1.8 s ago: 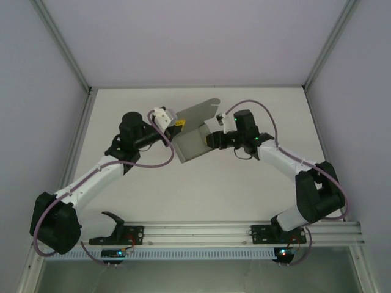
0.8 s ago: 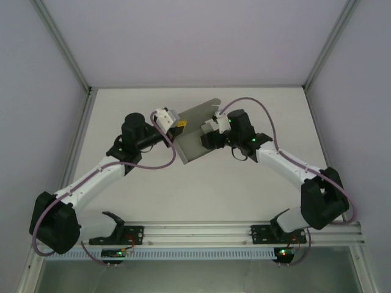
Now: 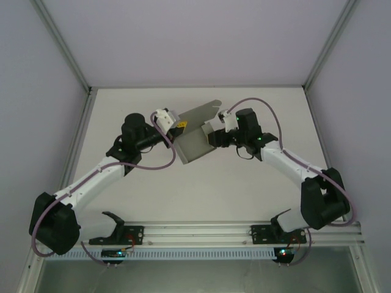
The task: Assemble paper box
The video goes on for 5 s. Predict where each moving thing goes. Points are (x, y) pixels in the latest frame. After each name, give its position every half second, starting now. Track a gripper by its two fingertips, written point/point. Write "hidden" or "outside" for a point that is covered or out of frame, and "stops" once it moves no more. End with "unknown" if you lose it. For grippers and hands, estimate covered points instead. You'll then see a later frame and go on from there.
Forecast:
grey paper box: (195, 132) (196, 131) (196, 130) (194, 129) (192, 129) (192, 127) (193, 127) (196, 130) (197, 136) (198, 147) (199, 154)
robot's left gripper: (186, 120)/(186, 120) (185, 119)/(186, 120) (186, 119)/(186, 120) (184, 119)/(185, 119) (185, 119)/(185, 119) (184, 118)/(184, 119) (183, 116)/(183, 117) (187, 119)/(187, 119) (188, 122)/(189, 122) (190, 137)/(190, 137) (194, 143)/(195, 143)
robot's right gripper: (208, 135)/(215, 132) (206, 137)/(212, 134) (210, 132)/(211, 131) (207, 130)/(208, 129) (208, 131)/(210, 130) (207, 129)/(209, 128) (206, 127)/(208, 126) (211, 132)/(224, 126) (218, 135)/(236, 128) (223, 141)/(238, 128) (222, 145)/(227, 135)

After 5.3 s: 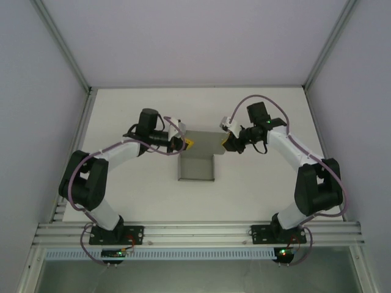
grey paper box: (199, 153) (201, 152) (203, 151) (203, 151) (203, 146) (202, 135) (200, 126) (198, 125) (197, 133) (193, 138) (191, 141)
robot's left gripper: (195, 141)/(195, 142) (185, 128)/(191, 147) (181, 130)/(186, 142) (180, 133)/(184, 141) (185, 138)/(185, 138) (185, 118)/(185, 118) (186, 114)/(186, 114) (186, 116)/(186, 116) (184, 130)/(189, 130) (172, 131)/(193, 132) (157, 126)/(174, 119)
robot's right gripper: (222, 144)/(223, 142) (223, 143)/(223, 143) (223, 138)/(223, 138) (223, 138)/(223, 138) (223, 136)/(223, 136) (220, 122)/(220, 122) (216, 115)/(216, 115) (214, 117)/(214, 117) (214, 126)/(214, 126) (208, 129)/(209, 129) (207, 131)/(208, 131)

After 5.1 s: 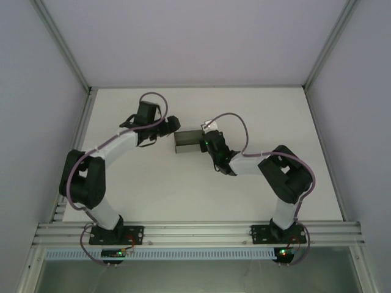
grey paper box: (191, 141) (190, 146) (190, 146) (191, 144) (191, 143) (190, 142) (192, 140) (206, 135) (218, 139) stops
robot's left gripper: (162, 129)/(178, 122) (172, 139)/(181, 134) (175, 142)/(181, 138) (176, 139)/(180, 137) (175, 138)/(176, 137) (175, 138)/(176, 137) (173, 138)/(176, 136) (188, 114)/(201, 127) (199, 129)/(204, 151) (202, 130)/(205, 147) (203, 133)/(205, 142)
robot's right gripper: (207, 132)/(208, 132) (206, 143)/(209, 141) (205, 155)/(214, 150) (215, 149)/(234, 145) (202, 138)/(218, 140) (197, 133)/(205, 138) (198, 133)/(202, 136) (216, 126)/(220, 132) (231, 130)/(234, 138) (229, 128)/(231, 137) (227, 128)/(229, 138)

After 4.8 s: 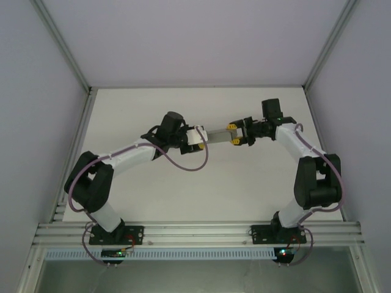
grey paper box: (218, 137) (218, 137) (207, 140) (203, 148) (203, 148) (203, 148) (203, 147) (203, 147) (202, 148) (199, 149) (196, 150)
robot's left gripper: (203, 132)/(205, 142) (202, 135)/(204, 144) (193, 138)/(194, 146) (192, 145)/(192, 153) (192, 145)/(193, 152) (191, 145)/(193, 152) (191, 145)/(193, 152) (191, 145)/(193, 152) (191, 144)/(193, 152) (189, 131)/(196, 150) (166, 130)/(183, 143)
robot's right gripper: (227, 129)/(229, 138) (226, 119)/(231, 140) (243, 109)/(262, 110) (222, 137)/(231, 127) (222, 139)/(224, 136) (222, 135)/(222, 135) (220, 135)/(220, 135) (220, 135)/(220, 135) (221, 139)/(221, 139) (216, 140)/(216, 140) (214, 139)/(214, 139)

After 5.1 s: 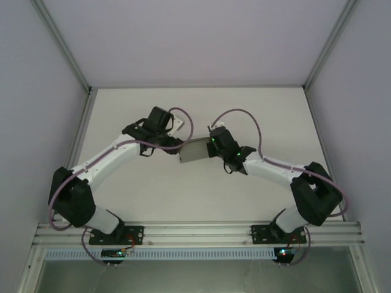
robot's left gripper: (167, 133)/(180, 142) (174, 140)/(179, 143) (178, 141)/(178, 141) (178, 140)/(178, 140) (179, 141)/(179, 141) (180, 143)/(180, 143) (180, 140)/(180, 140) (184, 141)/(184, 141) (185, 141)/(185, 141) (185, 142)/(186, 143) (177, 150)/(190, 154)
robot's right gripper: (214, 139)/(214, 139) (214, 140)/(214, 140) (213, 140)/(213, 140) (213, 141)/(213, 141) (213, 142)/(213, 142) (213, 144)/(213, 144) (211, 145)/(219, 144) (207, 145)/(223, 140) (219, 135)/(235, 136) (219, 138)/(234, 139) (218, 139)/(233, 139)

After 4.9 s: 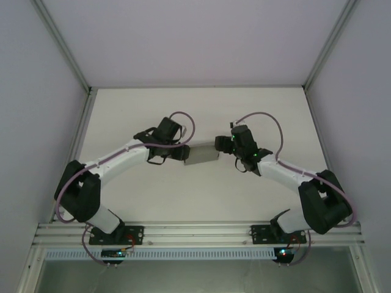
grey paper box: (201, 153) (199, 152) (197, 151) (197, 151) (196, 151) (197, 150) (198, 149) (197, 148) (195, 149) (191, 151) (190, 151)
robot's left gripper: (178, 148)/(188, 151) (169, 143)/(189, 145) (163, 147)/(178, 145) (162, 152)/(176, 149) (168, 145)/(180, 143) (174, 147)/(181, 146) (180, 143)/(182, 143) (181, 140)/(182, 140) (172, 134)/(190, 136) (134, 124)/(155, 120) (123, 140)/(143, 133)
robot's right gripper: (219, 138)/(234, 138) (217, 139)/(231, 139) (216, 138)/(230, 138) (215, 138)/(230, 138) (215, 139)/(229, 139) (215, 140)/(228, 140) (216, 140)/(224, 139) (216, 138)/(220, 137) (209, 139)/(223, 136) (197, 142)/(209, 125) (190, 156)/(189, 135)

